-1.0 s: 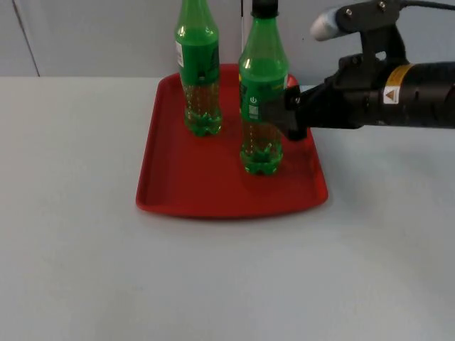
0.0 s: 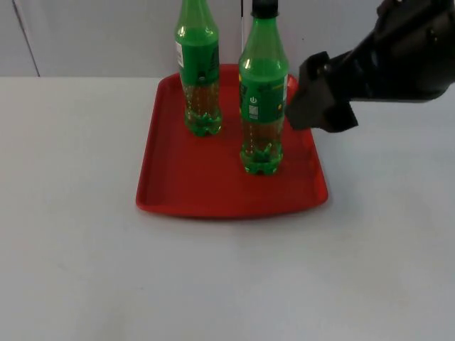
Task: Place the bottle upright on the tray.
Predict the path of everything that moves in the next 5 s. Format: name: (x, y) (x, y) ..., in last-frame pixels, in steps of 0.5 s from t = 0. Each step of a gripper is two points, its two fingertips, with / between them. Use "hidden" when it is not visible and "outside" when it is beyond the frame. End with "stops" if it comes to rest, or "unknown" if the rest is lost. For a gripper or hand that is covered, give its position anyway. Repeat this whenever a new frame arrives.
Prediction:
robot's right gripper: (309, 108)/(377, 82) (365, 89)/(437, 67) outside outside outside stops

